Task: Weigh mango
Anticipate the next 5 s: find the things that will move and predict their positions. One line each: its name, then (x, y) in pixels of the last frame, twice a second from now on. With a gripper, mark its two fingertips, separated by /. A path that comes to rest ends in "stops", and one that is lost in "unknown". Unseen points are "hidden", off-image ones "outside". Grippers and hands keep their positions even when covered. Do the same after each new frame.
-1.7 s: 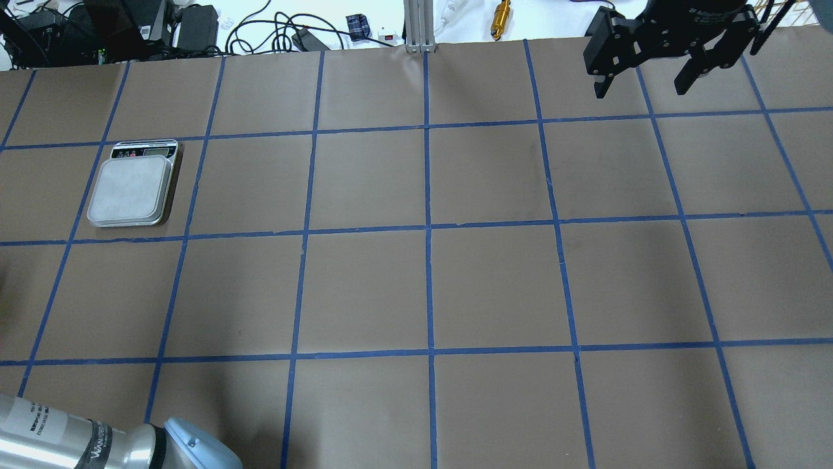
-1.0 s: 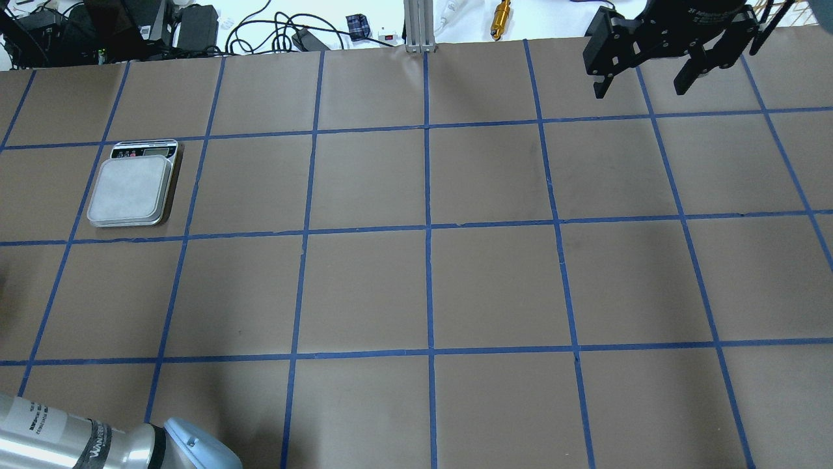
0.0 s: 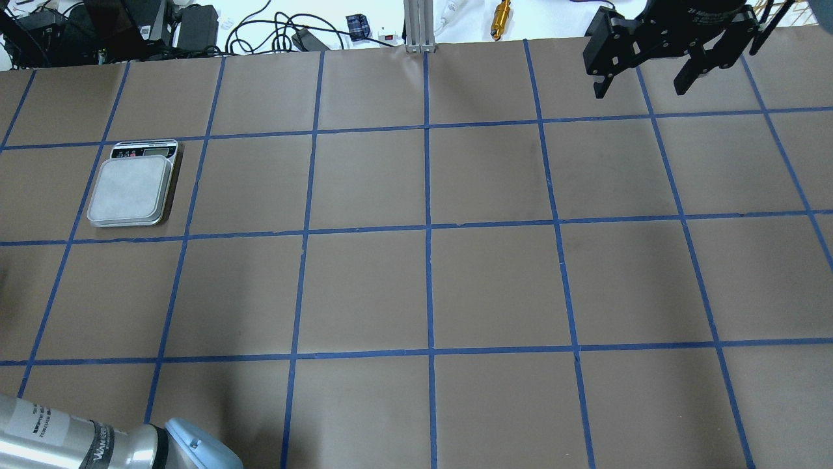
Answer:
red-yellow mango: hidden hidden (19, 177) (67, 171) (107, 168) (112, 170) stops
left gripper: outside outside (18, 156)/(22, 198) (68, 153)/(71, 193) (111, 151)/(114, 190) (116, 153)/(119, 191) (119, 152)/(120, 191) (101, 138)/(101, 179) (57, 116)/(69, 161) (41, 124)/(59, 160) (93, 141)/(113, 155)

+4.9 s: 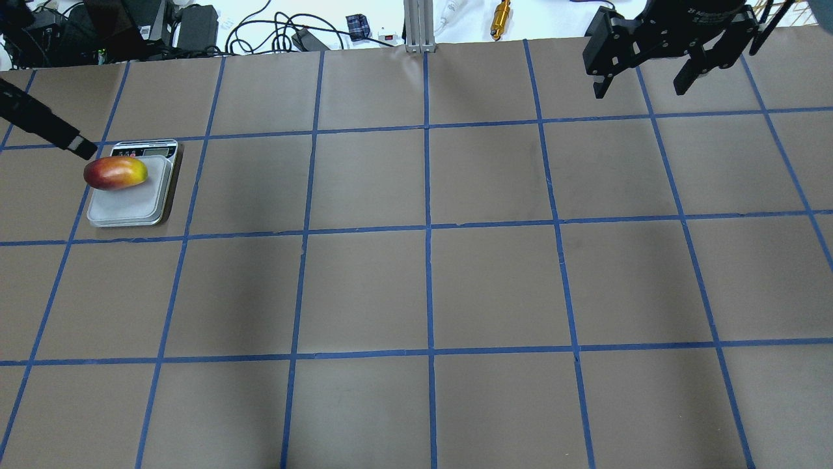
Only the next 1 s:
left gripper: (81, 141)/(92, 155) (155, 142)/(214, 153) (187, 143)/(258, 140)

